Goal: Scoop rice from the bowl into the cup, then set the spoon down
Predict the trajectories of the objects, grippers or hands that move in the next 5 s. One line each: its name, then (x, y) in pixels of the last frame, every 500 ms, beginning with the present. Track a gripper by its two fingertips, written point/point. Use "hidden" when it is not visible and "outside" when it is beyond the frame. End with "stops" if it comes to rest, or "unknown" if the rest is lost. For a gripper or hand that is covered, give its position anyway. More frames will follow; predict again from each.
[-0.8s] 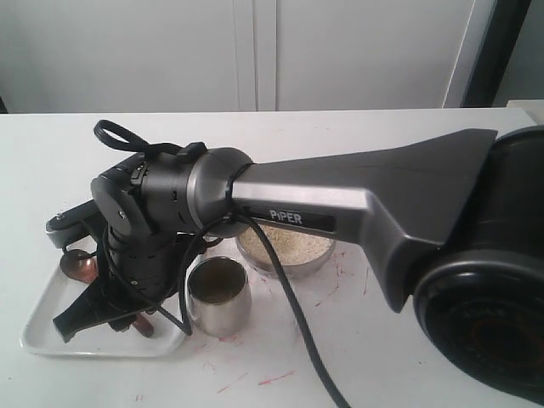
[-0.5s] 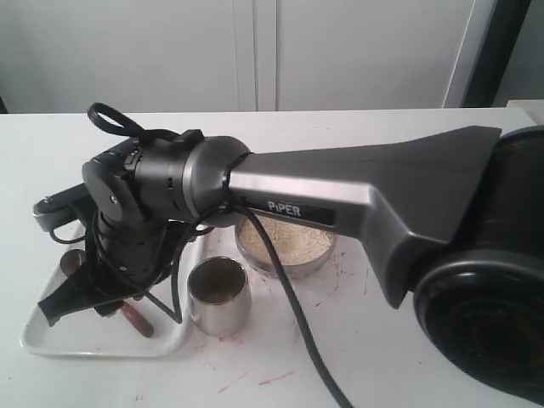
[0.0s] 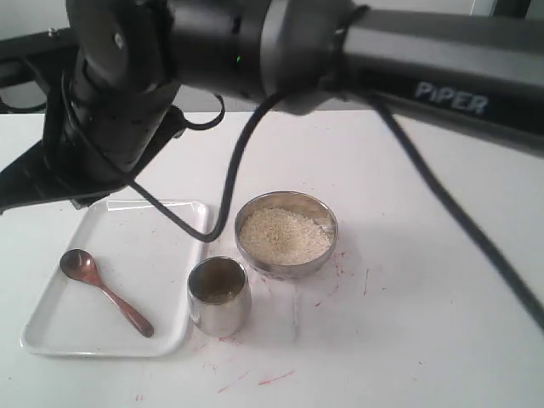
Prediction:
robot's right gripper: (79, 201)/(80, 201) (112, 144)/(112, 144) (220, 151)/(220, 151) (349, 227)/(349, 227) (398, 352)/(398, 352) (397, 369)/(397, 369) (396, 378)/(396, 378) (447, 355)/(447, 355) (481, 343)/(482, 343) (529, 296)/(529, 296) outside

